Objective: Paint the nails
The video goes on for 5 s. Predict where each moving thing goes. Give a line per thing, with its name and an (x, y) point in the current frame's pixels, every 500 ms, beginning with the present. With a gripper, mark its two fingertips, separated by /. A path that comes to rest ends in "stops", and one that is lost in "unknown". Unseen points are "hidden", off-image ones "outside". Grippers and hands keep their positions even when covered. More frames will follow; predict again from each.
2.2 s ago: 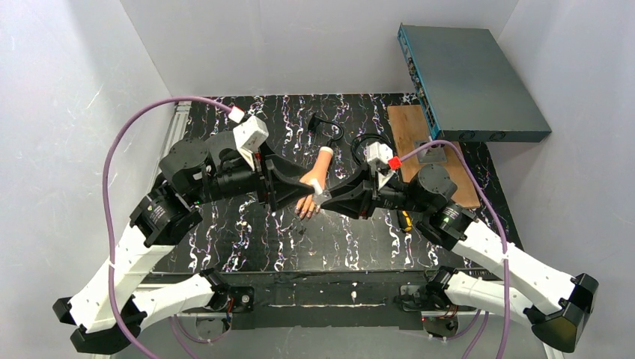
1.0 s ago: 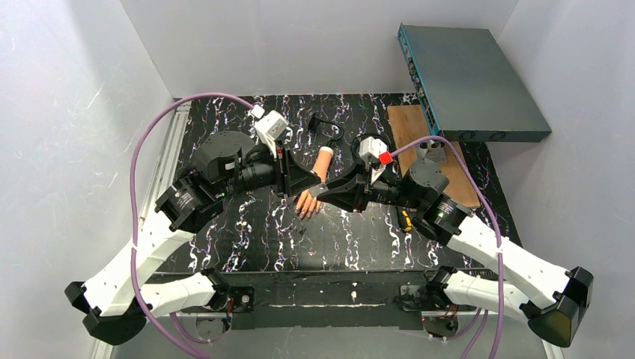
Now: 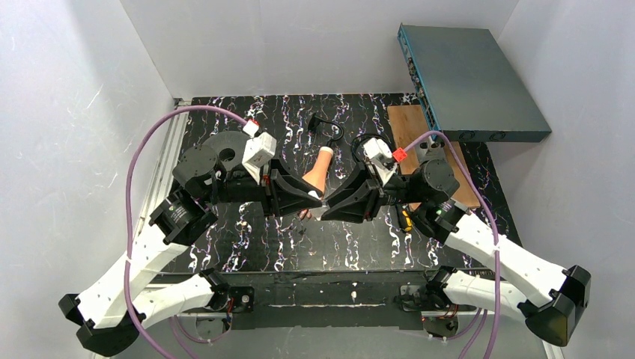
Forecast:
small clear nail polish bottle with white cap: (316, 205) (320, 207) (319, 198) (319, 191) (320, 199) (324, 209) (324, 201) (318, 189) stops
robot's left gripper: (322, 197)/(322, 201) (319, 192)/(319, 224) (312, 177)/(320, 191) (320, 182)/(321, 184) (323, 198)/(323, 201) (326, 197)/(321, 227) (316, 182)/(321, 197) (321, 181)/(323, 183) (323, 193)/(323, 196) (325, 199)/(323, 217) (314, 182)/(321, 202)
robot's right gripper: (321, 214)/(319, 206) (324, 215)/(323, 207) (321, 202)/(322, 195) (321, 199)/(321, 191) (323, 213)/(322, 205) (326, 218)/(324, 209) (322, 203)/(322, 196) (320, 197)/(321, 190) (320, 207)/(319, 200) (321, 215)/(319, 207) (319, 203)/(319, 196)

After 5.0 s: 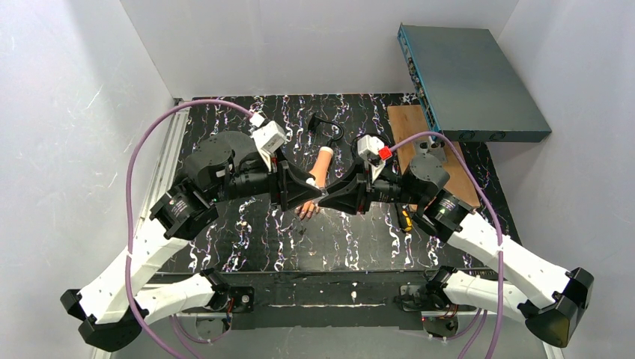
small clear nail polish bottle with white cap: (316, 191) (316, 196) (316, 204) (316, 205) (316, 192) (317, 181) (315, 182) (317, 194) (320, 204) (319, 193) (315, 187)
robot's left gripper: (316, 180)/(321, 191) (321, 183)/(322, 185) (323, 203)/(323, 206) (321, 196)/(319, 228) (308, 172)/(319, 188) (312, 170)/(319, 177) (316, 173)/(317, 174) (322, 196)/(322, 199) (321, 191)/(321, 222) (311, 176)/(317, 186) (315, 177)/(317, 180)
robot's right gripper: (319, 201)/(319, 194) (318, 199)/(319, 193) (320, 217)/(318, 210) (319, 215)/(317, 207) (320, 192)/(321, 185) (317, 191)/(318, 184) (315, 192)/(317, 185) (322, 212)/(320, 204) (323, 211)/(322, 203) (319, 198)/(319, 191) (318, 197)/(319, 190)

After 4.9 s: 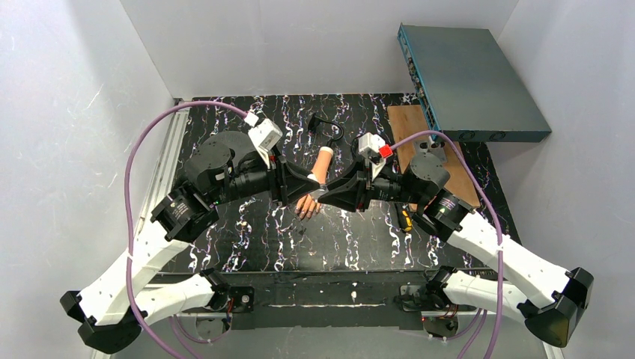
small clear nail polish bottle with white cap: (316, 187) (315, 190) (315, 201) (315, 205) (316, 194) (317, 182) (317, 179) (316, 179) (317, 195) (318, 201) (320, 206)
robot's left gripper: (314, 175)/(319, 183) (317, 178)/(319, 182) (320, 193)/(320, 196) (323, 201)/(320, 226) (308, 174)/(317, 195) (306, 165)/(317, 175) (312, 167)/(316, 171) (319, 175)/(320, 176) (322, 192)/(323, 211) (316, 200)/(316, 215) (321, 204)/(321, 213)
robot's right gripper: (319, 197)/(319, 190) (317, 196)/(318, 189) (318, 209)/(317, 202) (320, 218)/(317, 211) (320, 198)/(320, 191) (319, 189)/(321, 182) (317, 188)/(319, 182) (317, 191)/(319, 184) (320, 209)/(319, 201) (322, 211)/(321, 203) (322, 214)/(321, 206)

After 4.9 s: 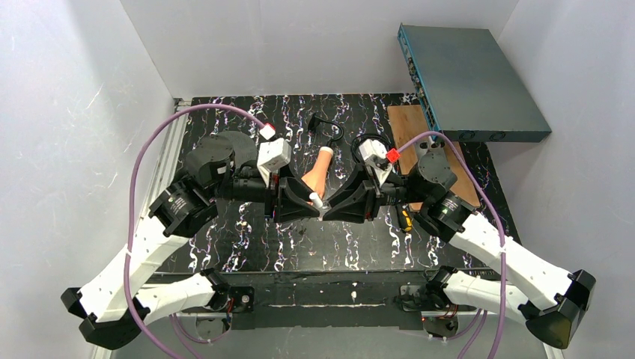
robot's left gripper: (320, 202)/(320, 212) (321, 207)/(321, 213) (318, 208)/(319, 219) (318, 209)/(318, 215) (318, 209)/(319, 214) (318, 207)/(319, 211) (316, 203)/(317, 208) (295, 170)/(300, 173) (280, 169)/(285, 170) (274, 175)/(278, 175) (275, 165)/(279, 165)
robot's right gripper: (323, 214)/(321, 207) (322, 215)/(321, 208) (321, 214)/(320, 207) (321, 213)/(319, 206) (320, 213)/(319, 206) (320, 212)/(319, 201) (322, 211)/(324, 182) (332, 188)/(351, 168) (344, 194)/(366, 180) (345, 198)/(366, 187) (344, 199)/(366, 188)

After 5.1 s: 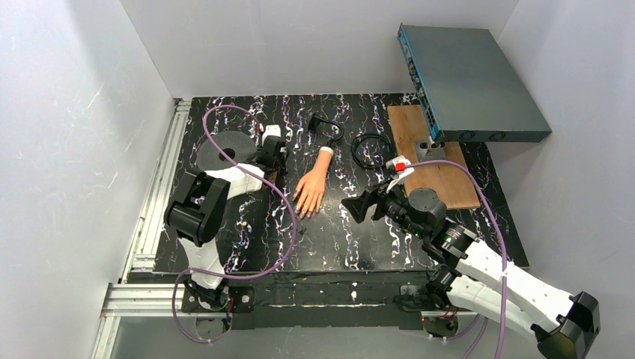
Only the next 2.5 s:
robot's left gripper: (275, 166)/(279, 165) (266, 165)/(286, 163) (254, 158)/(281, 153) (231, 152)/(261, 147) (216, 182)/(247, 182) (224, 192)/(254, 195)
robot's right gripper: (344, 199)/(365, 188) (344, 198)/(366, 187) (345, 197)/(368, 187) (348, 189)/(372, 180) (354, 193)/(378, 190) (357, 202)/(381, 200)

